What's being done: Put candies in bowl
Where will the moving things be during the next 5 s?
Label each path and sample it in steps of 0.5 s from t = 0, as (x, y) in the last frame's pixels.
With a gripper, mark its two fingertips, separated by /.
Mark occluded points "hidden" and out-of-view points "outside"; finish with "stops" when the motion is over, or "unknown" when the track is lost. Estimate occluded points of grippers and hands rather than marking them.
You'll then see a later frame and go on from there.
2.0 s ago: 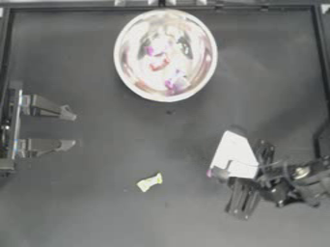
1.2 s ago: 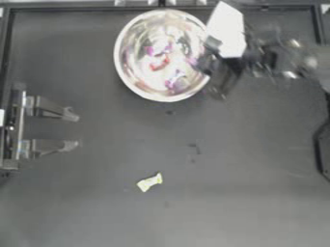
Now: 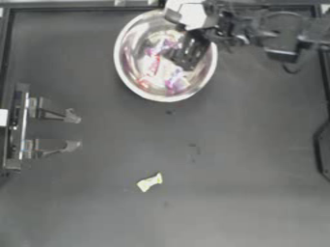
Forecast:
green wrapped candy: (150, 182) (150, 182) (150, 182) (150, 182) (150, 182) (150, 182) (150, 181) (150, 181) (151, 179) (157, 171) hidden
left gripper: (81, 120)/(81, 143) (80, 120)/(79, 144) (75, 120)/(74, 146) (106, 133)/(107, 161) (133, 152)/(131, 178) (139, 158)/(137, 182) (144, 164)/(144, 185) (150, 170)/(150, 189) (151, 174)/(151, 184) (158, 166)/(158, 175) (159, 88)/(160, 97)
right gripper: (178, 35)/(166, 54) (201, 63)/(191, 98) (257, 87)/(256, 126) (271, 95)/(271, 133) (277, 99)/(279, 137) (277, 100)/(280, 137) (277, 100)/(280, 138) (277, 101)/(280, 139) (277, 103)/(280, 141) stops

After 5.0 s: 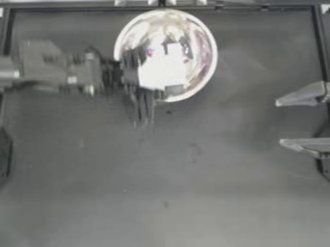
green wrapped candy: hidden (167, 40) (170, 47) (170, 55) stops
left gripper: (159, 81)/(160, 90) (163, 46)/(166, 54) (165, 36)/(175, 56) (159, 37)/(172, 62) (145, 49)/(155, 84) (118, 80)/(122, 117) (94, 101)/(94, 137) (77, 102)/(77, 138) (65, 102)/(65, 139) (53, 103)/(52, 140) (44, 102)/(43, 138)
right gripper: (276, 103)/(279, 141) (272, 104)/(275, 142) (271, 104)/(274, 142) (271, 104)/(274, 142) (271, 104)/(274, 142) (271, 101)/(274, 139) (272, 95)/(274, 133) (273, 93)/(274, 130) (274, 92)/(275, 130) (275, 91)/(276, 129) (280, 90)/(281, 128)

